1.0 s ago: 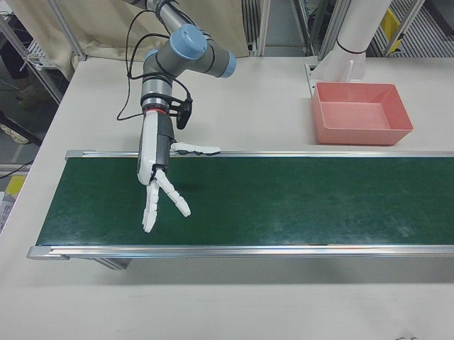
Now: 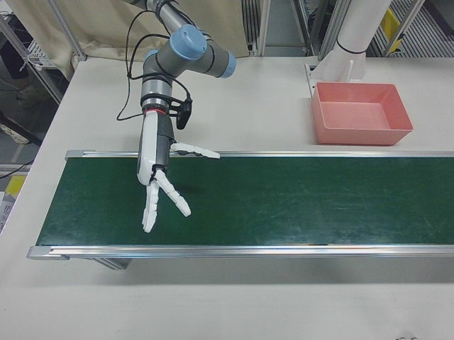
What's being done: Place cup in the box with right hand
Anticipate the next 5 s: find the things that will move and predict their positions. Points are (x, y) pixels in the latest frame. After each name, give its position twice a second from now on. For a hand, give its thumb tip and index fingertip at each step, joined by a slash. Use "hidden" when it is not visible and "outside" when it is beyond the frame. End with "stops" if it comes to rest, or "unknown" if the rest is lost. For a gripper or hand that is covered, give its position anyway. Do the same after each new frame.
blue plastic cup: hidden hidden hidden hidden hidden (438, 197) (392, 196) (345, 196) (290, 196) (236, 196) (195, 195)
five-fingered robot hand: (219, 156)/(188, 215) (219, 147)/(190, 213) (219, 145)/(190, 213) (218, 148)/(189, 215) (215, 153)/(186, 221) (214, 157)/(186, 225) (216, 159)/(191, 228) (218, 160)/(195, 230) (219, 161)/(197, 231) (220, 161)/(199, 231) (216, 180)/(198, 228)

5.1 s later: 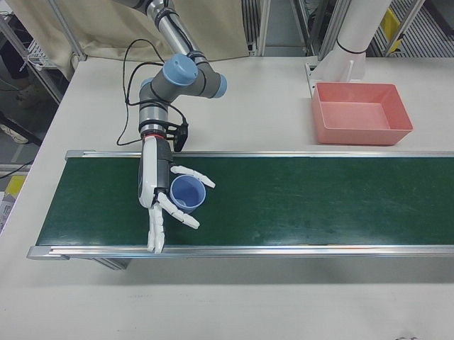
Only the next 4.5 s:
blue plastic cup: (187, 195) (196, 185) (249, 146) (331, 89) (366, 70) (355, 86) (345, 103) (338, 110) (336, 106) (336, 102)
five-fingered robot hand: (214, 186)/(198, 227) (216, 179)/(210, 205) (264, 139)/(267, 158) (342, 77)/(354, 93) (379, 44)/(399, 61) (378, 38)/(403, 62) (378, 32)/(407, 63) (377, 29)/(411, 67) (346, 50)/(370, 97) (253, 115)/(236, 178)

